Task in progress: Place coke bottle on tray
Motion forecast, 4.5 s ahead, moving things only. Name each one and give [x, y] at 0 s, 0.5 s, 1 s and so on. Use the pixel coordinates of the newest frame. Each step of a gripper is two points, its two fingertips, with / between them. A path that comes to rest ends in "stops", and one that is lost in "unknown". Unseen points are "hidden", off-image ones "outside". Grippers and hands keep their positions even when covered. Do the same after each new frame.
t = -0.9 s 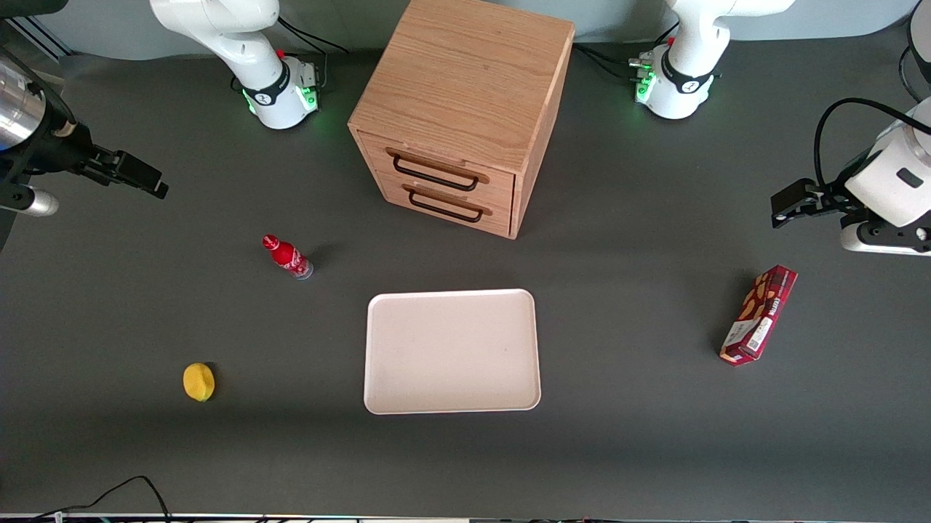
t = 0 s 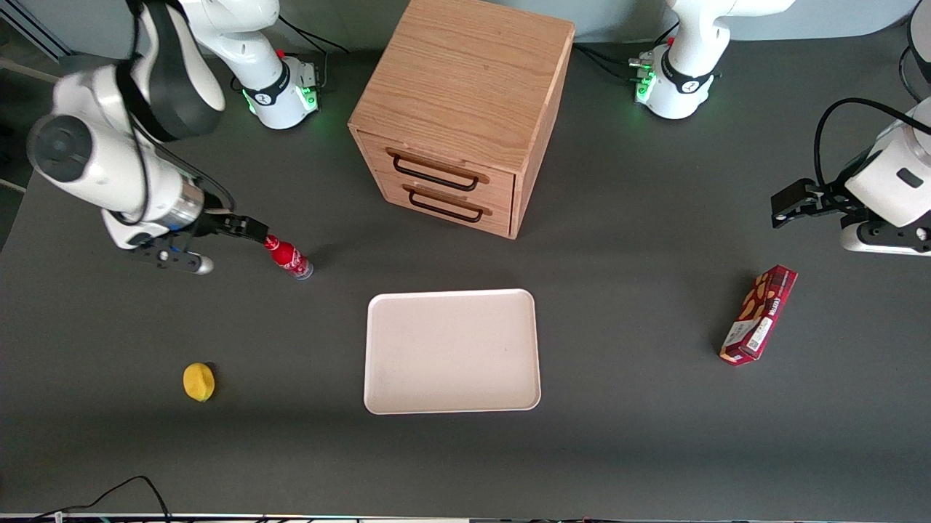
red coke bottle: [289, 257] [289, 257] [289, 257] [263, 251] [259, 272] [301, 317] [353, 364] [376, 384] stops
left gripper: [265, 243]/[269, 231] [268, 245]/[273, 233] [272, 247]/[278, 236] [243, 238]/[249, 227] [230, 258]/[236, 248] [273, 310]/[279, 300] [333, 367]/[339, 353] [327, 358]/[333, 343] [271, 301]/[278, 286] [223, 253]/[230, 237]

